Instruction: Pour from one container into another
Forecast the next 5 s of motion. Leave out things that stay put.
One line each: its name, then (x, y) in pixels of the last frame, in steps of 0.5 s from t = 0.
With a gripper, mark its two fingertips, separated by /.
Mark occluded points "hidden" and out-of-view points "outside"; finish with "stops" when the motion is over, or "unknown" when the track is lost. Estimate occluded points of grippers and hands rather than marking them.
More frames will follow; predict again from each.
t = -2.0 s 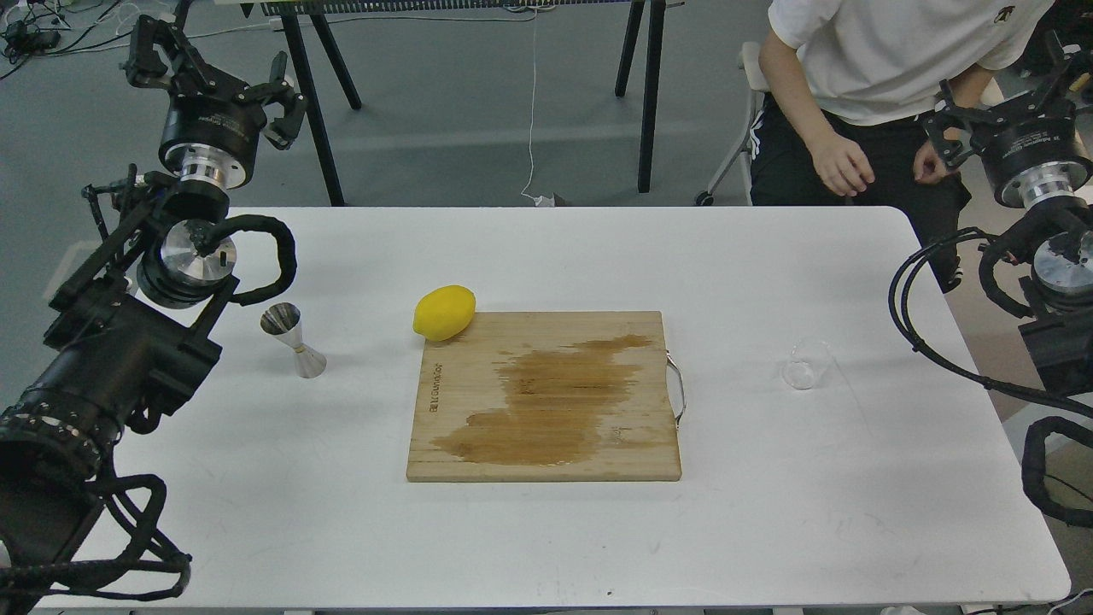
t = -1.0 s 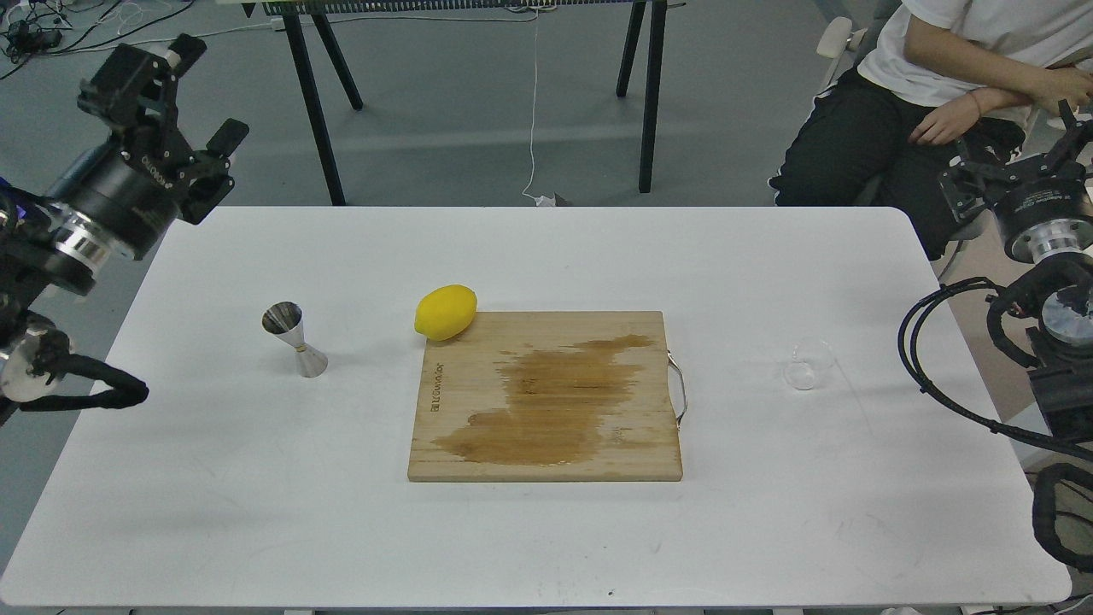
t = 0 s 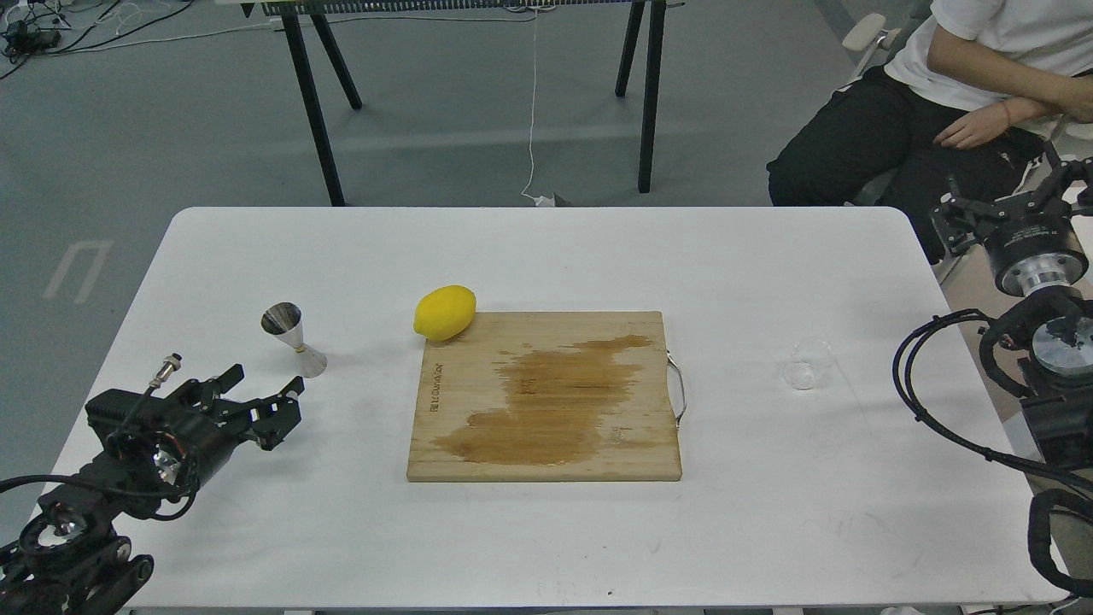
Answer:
steel jigger: (294, 340) (294, 340) (294, 340) (296, 325) (334, 237) (533, 224) (556, 303) (562, 343) (559, 347) stops
robot's left gripper: (290, 382)/(234, 370) (310, 351)/(262, 343) (313, 346)/(270, 341) (306, 332)/(291, 331) (303, 230)/(291, 227) (544, 227)/(534, 218) (581, 329)/(571, 316) (569, 344)/(555, 328) (572, 351)/(548, 320) (581, 353)/(541, 305) (616, 270)/(565, 223)
robot's right gripper: (1039, 155)/(950, 183) (1041, 158)/(952, 185) (1048, 156)/(958, 182) (1050, 155)/(959, 181) (1058, 153)/(967, 179) (1088, 159)/(993, 185) outside/(1000, 194) stops

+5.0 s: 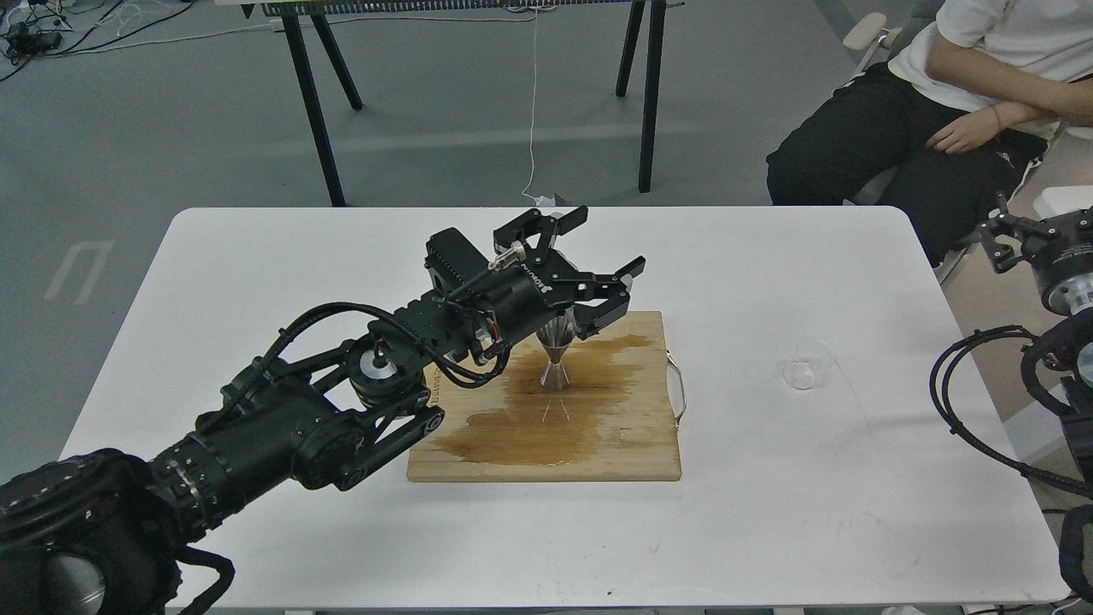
small clear glass beaker: (808, 364) (808, 364) (808, 364) (808, 364) (808, 364) (808, 364) (808, 364) (808, 364) (788, 339) (740, 282) (621, 263)
robot's left gripper: (622, 266)/(571, 219) outside/(467, 29) outside/(304, 56) (190, 72)/(275, 117) (175, 66)/(261, 112) (170, 67)/(256, 113) (156, 64)/(244, 110) (144, 61)/(232, 108) (127, 57)/(217, 104) (126, 56)/(216, 103) (117, 55)/(208, 103)
robot's right gripper: outside/(999, 199) outside/(1053, 188) outside/(1006, 238) (1034, 311)/(945, 328) (915, 387)/(844, 400) (849, 364)/(784, 380) (832, 365)/(773, 377) (824, 368)/(778, 376) (802, 357)/(776, 363) (747, 278)/(721, 291) (623, 249)/(605, 273)

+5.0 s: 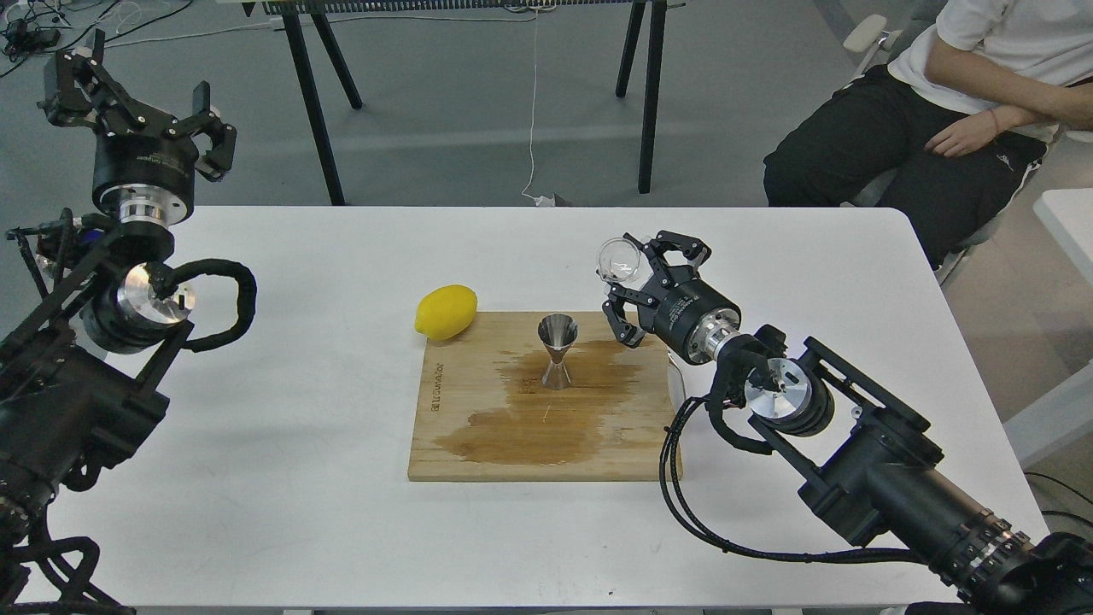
small clear glass beaker: (622, 263) (583, 273) (572, 287) stops
robot's right gripper: (624, 249)/(605, 273) (585, 253)/(575, 281) (572, 263)/(566, 291) (568, 259)/(564, 287) (562, 260)/(562, 287) (553, 267)/(558, 292) (558, 267)/(565, 290) (554, 259)/(561, 283) (561, 254)/(568, 277) (544, 267)/(554, 288) (555, 261)/(568, 278)

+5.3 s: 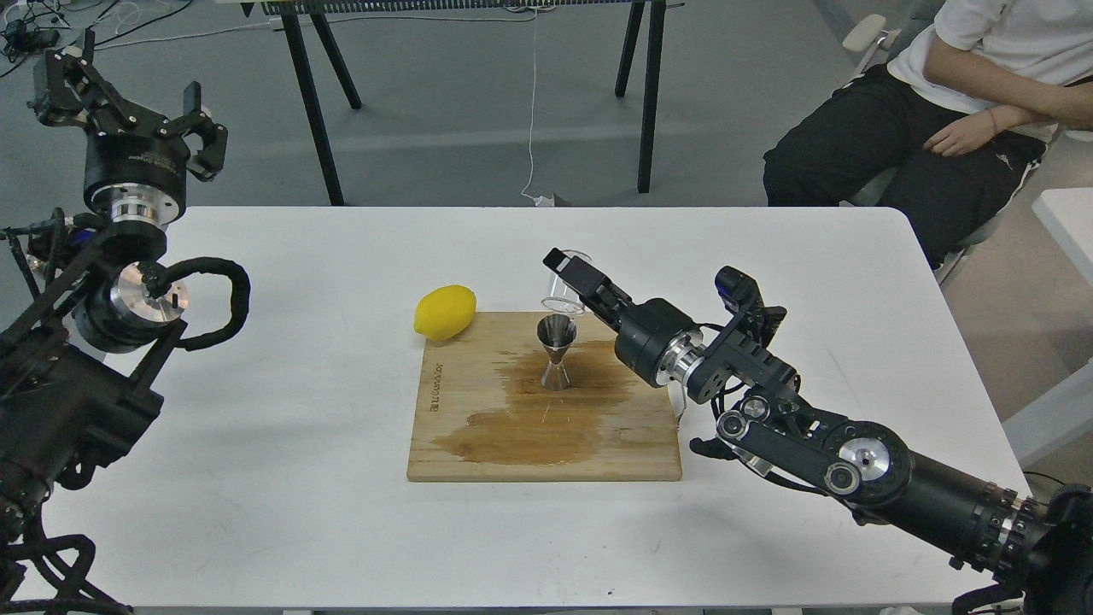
small clear glass beaker: (567, 284) (661, 266) (797, 330) (813, 371) (825, 364) (840, 355) (825, 353) (810, 350) stops
robot's right gripper: (555, 264)/(568, 279) (651, 238)/(651, 264) (801, 303)/(775, 325) (818, 369)/(791, 387) (832, 356)/(789, 385) (857, 345)/(807, 370) (834, 342)/(777, 363) (813, 343)/(777, 353) (811, 347)/(778, 356) (826, 347)/(772, 361) (825, 345)/(775, 357)

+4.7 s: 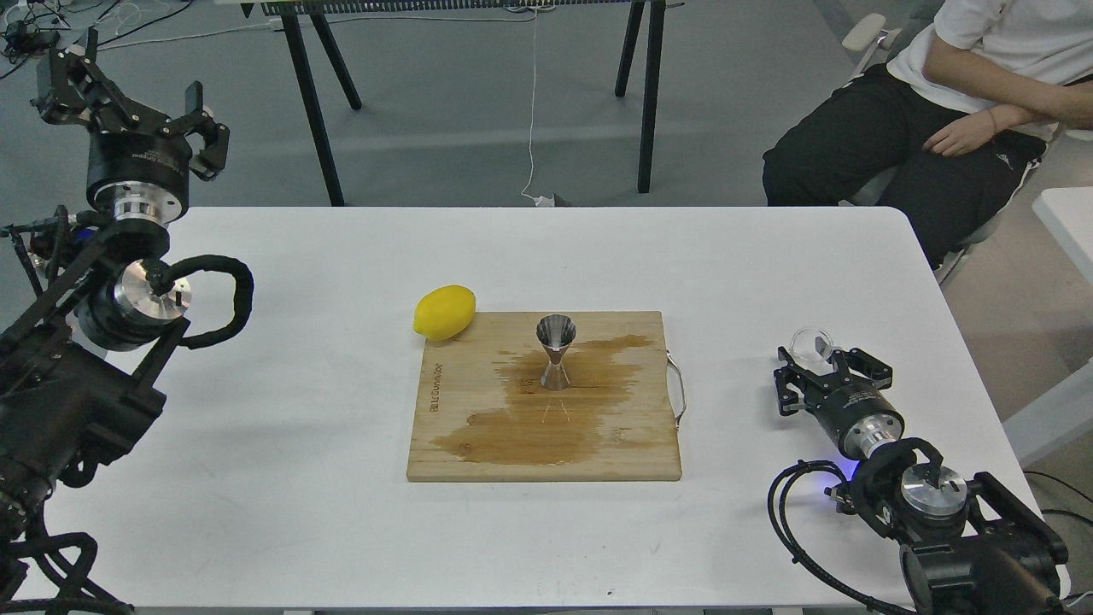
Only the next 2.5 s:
robot's left gripper: (110, 54)/(200, 103) (108, 52)/(199, 100) (110, 50)/(201, 99) (100, 45)/(192, 94) (71, 32)/(167, 84) unknown
robot's right gripper: (813, 347)/(781, 355) (835, 346)/(773, 360) (838, 346)/(776, 360) (838, 263)/(772, 283) (927, 81)/(842, 124) unknown

